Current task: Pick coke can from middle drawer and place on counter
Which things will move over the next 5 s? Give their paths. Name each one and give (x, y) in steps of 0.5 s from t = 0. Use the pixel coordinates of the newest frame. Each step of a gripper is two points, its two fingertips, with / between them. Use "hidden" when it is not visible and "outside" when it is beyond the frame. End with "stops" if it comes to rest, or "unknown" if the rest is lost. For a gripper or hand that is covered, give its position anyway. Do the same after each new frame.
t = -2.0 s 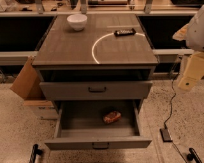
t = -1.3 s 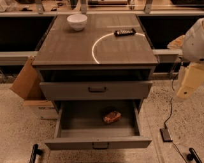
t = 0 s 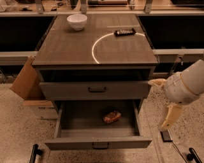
robot gripper: (148, 82)/(159, 130) (137, 89)/(146, 134) (132, 92)/(141, 135) (131, 96)/(137, 139) (128, 105)/(133, 146) (126, 111)/(129, 149) (125, 111)/(128, 149) (127, 110)/(129, 145) (127, 107)/(127, 140) (126, 104)/(125, 135) (124, 103)/(122, 132)

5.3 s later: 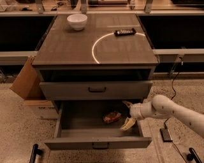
red coke can: (112, 117) (112, 117) (112, 117) (112, 117) (112, 117) (111, 118) (110, 118) (112, 119) (115, 117) (117, 116) (119, 111)
robot gripper: (122, 102)/(121, 130) (120, 101)/(118, 128) (118, 102)/(115, 128) (116, 103)/(113, 129) (115, 105)/(111, 128) (113, 109)/(110, 126) (112, 111)/(110, 123) (114, 112)/(113, 124) (118, 110)/(117, 123) (120, 108)/(119, 122) (122, 103)/(121, 118)

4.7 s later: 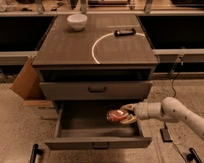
red coke can: (118, 116) (120, 109) (122, 103) (124, 98) (125, 96) (126, 86) (128, 77) (126, 66) (123, 51) (119, 39) (115, 33)
robot gripper: (120, 108)/(120, 122) (123, 101)/(122, 116) (125, 95)/(125, 109) (126, 89)/(126, 105) (127, 86)/(127, 103) (128, 77)/(129, 94) (129, 67)/(131, 85) (128, 56)/(129, 74) (125, 41)/(126, 59) (122, 29)/(122, 47) (119, 23)/(117, 40)

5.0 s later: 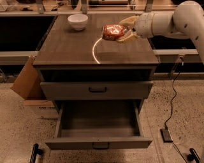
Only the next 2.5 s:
robot gripper: (119, 23)/(117, 40) (116, 22)/(113, 39) (116, 25)/(112, 40) (117, 26)/(113, 42) (120, 23)/(115, 44) (124, 20)/(116, 46)

